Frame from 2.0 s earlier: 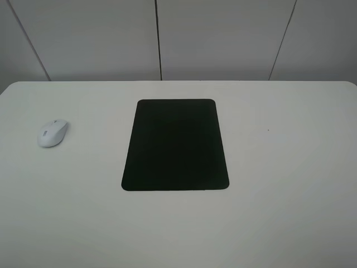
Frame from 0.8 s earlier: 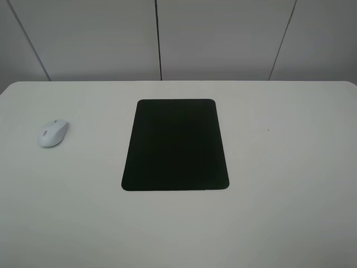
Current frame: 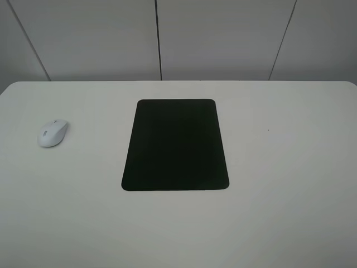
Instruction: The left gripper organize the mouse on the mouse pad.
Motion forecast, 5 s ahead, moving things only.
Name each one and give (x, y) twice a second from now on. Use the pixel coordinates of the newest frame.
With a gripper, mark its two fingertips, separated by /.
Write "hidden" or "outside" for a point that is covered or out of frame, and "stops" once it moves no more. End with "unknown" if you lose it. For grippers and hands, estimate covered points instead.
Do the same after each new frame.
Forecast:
left gripper: outside outside outside outside (9, 103)/(49, 107) (19, 122)/(54, 123) (29, 124)/(60, 125) (32, 126)/(62, 128) (37, 133)/(67, 135) (39, 135)/(69, 137) (40, 134)/(67, 137)

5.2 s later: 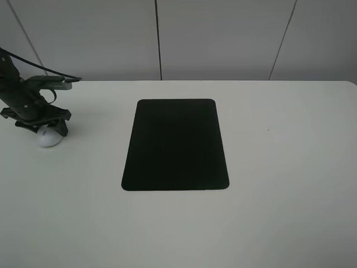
white computer mouse: (52, 133) (52, 132) (57, 122) (89, 114) (132, 112) (162, 125) (170, 126) (171, 133) stops
left gripper: (41, 134)/(65, 136) (41, 133)/(65, 135) (45, 124)/(72, 124) (76, 118)/(103, 117) (119, 115)/(146, 114) (149, 127)/(176, 127) (157, 128)/(184, 127) (158, 134)/(184, 133) (158, 135)/(184, 134) stops

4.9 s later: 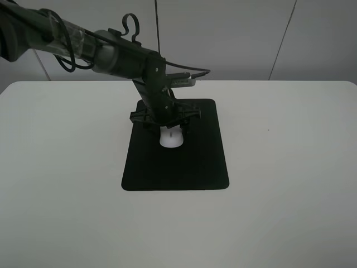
left gripper: (157, 135)/(186, 135) (156, 132)/(188, 133) (155, 122)/(187, 123) (133, 101)/(167, 102) (89, 76)/(123, 76) outside outside outside outside outside outside

